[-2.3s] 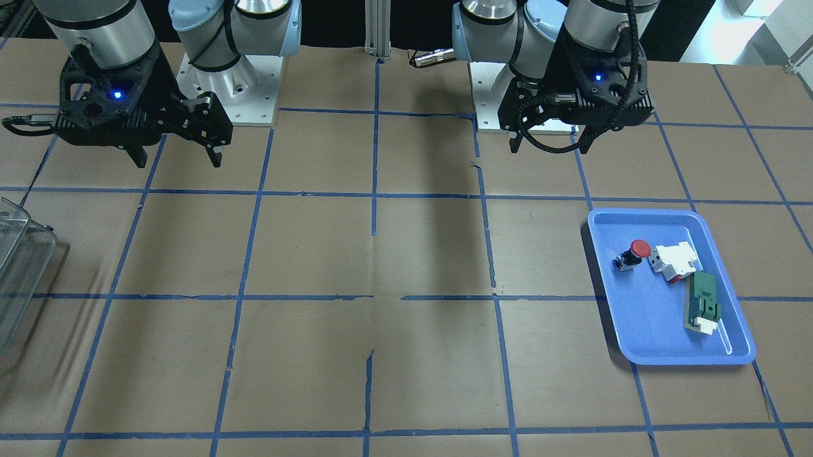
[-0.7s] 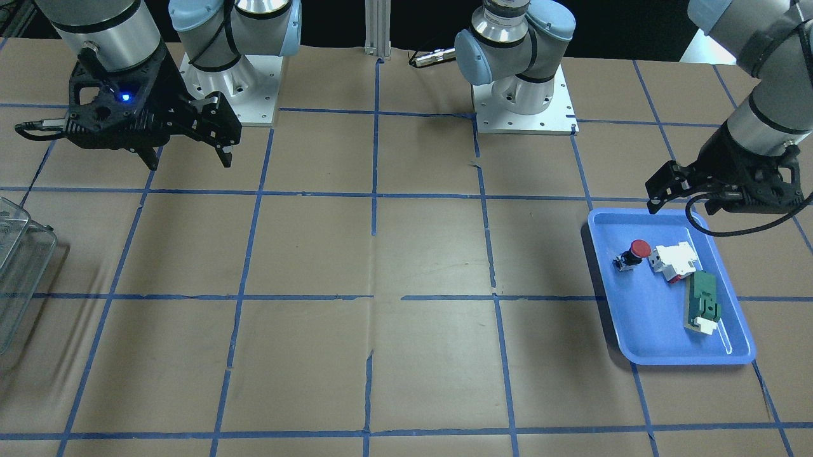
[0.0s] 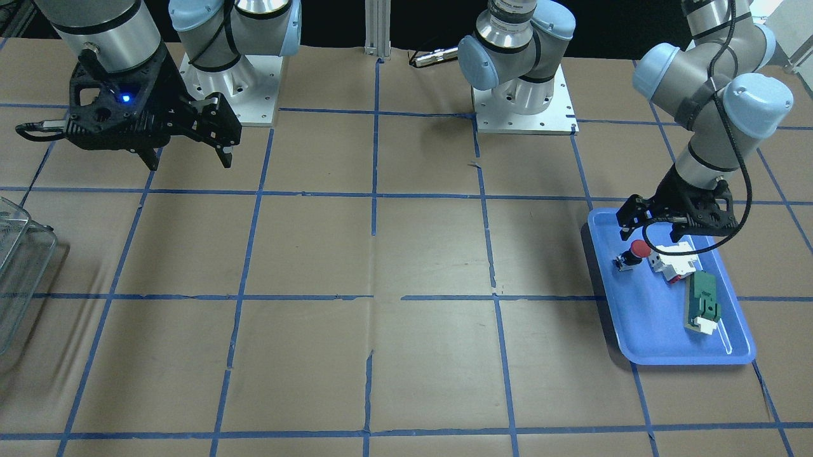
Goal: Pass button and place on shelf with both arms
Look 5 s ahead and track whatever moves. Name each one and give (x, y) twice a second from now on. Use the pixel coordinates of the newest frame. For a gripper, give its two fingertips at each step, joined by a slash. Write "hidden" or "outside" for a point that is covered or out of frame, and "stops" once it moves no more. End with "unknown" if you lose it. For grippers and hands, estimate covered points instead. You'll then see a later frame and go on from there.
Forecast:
red push button: (631, 255) (631, 255) (631, 255) (632, 255) (628, 252) (594, 239) (561, 226) (514, 212) (440, 194) (400, 184) (387, 180)
robot's left gripper: (670, 240)/(624, 238) (657, 252)/(614, 248) (659, 253)/(619, 250) (657, 255)/(624, 253) (651, 255)/(632, 254) (659, 247)/(639, 243) (605, 229)/(586, 218) (530, 221)/(516, 204) (448, 206)/(439, 185) (410, 196)/(402, 174) (396, 194)/(388, 172)
robot's right gripper: (225, 163)/(159, 165) (225, 163)/(159, 165) (225, 163)/(159, 165) (226, 163)/(159, 165) (225, 163)/(159, 165) (225, 163)/(159, 165) (218, 165)/(151, 168) (227, 182)/(163, 200) (282, 182)/(228, 223) (306, 169)/(263, 220) (322, 158)/(284, 215)

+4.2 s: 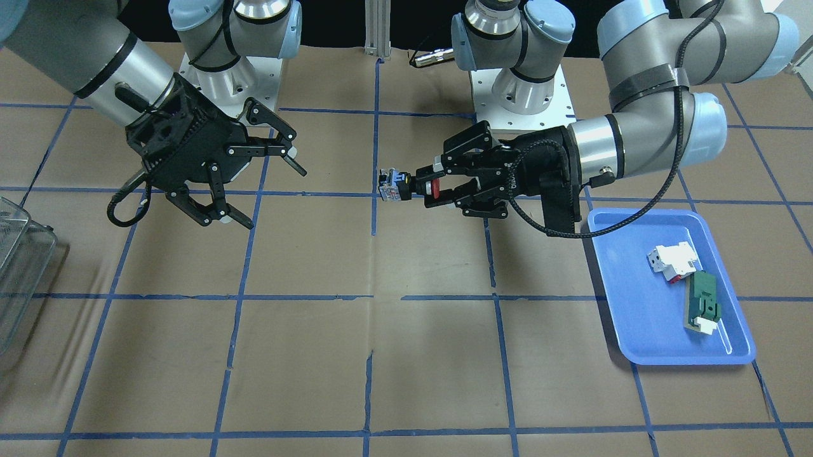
red push button: (408, 187) (395, 182) (382, 178) (373, 174) (371, 170) (370, 166) (370, 166) (371, 167) (371, 168) (340, 182) (211, 228)
robot's left gripper: (424, 199)/(416, 177) (403, 195)/(394, 172) (392, 193)/(384, 171) (385, 187)/(380, 164) (383, 182)/(378, 159) (383, 181)/(378, 159) (383, 182)/(378, 159) (383, 182)/(378, 159) (386, 186)/(379, 156) (401, 193)/(387, 144) (432, 180)/(396, 146)
robot's right gripper: (300, 174)/(251, 221) (310, 166)/(268, 218) (325, 142)/(292, 202) (325, 116)/(306, 174) (354, 109)/(340, 162) (358, 118)/(345, 171) (372, 136)/(359, 190) (380, 158)/(371, 193) (378, 169)/(373, 188) (367, 176)/(361, 196) (223, 229)/(210, 248)

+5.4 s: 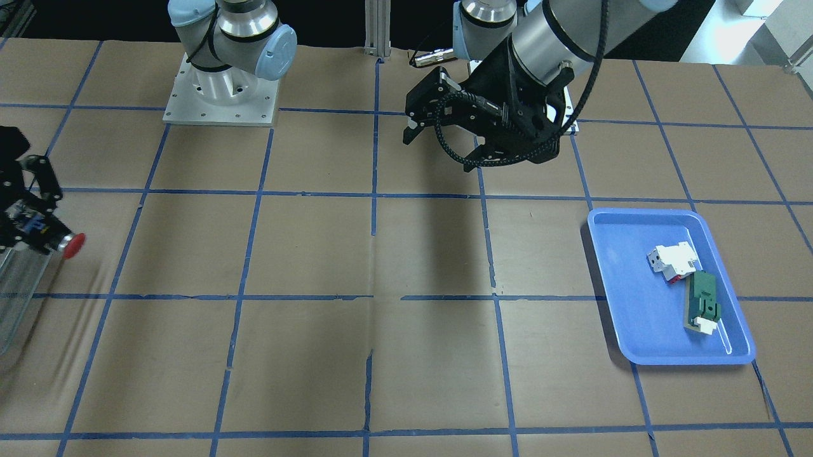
robot's left gripper: (464, 166)/(410, 141) (521, 148)/(459, 134) (558, 137)/(494, 129) (562, 125)/(501, 119) (561, 120)/(500, 115) (561, 121)/(500, 115) (568, 121)/(506, 116) (567, 121)/(506, 115) (571, 144)/(508, 137) stops
robot's right gripper: (68, 233)/(50, 251) outside outside outside outside (179, 141)/(125, 172) (210, 168)/(141, 181) (217, 169)/(150, 174) (216, 164)/(150, 168) stops

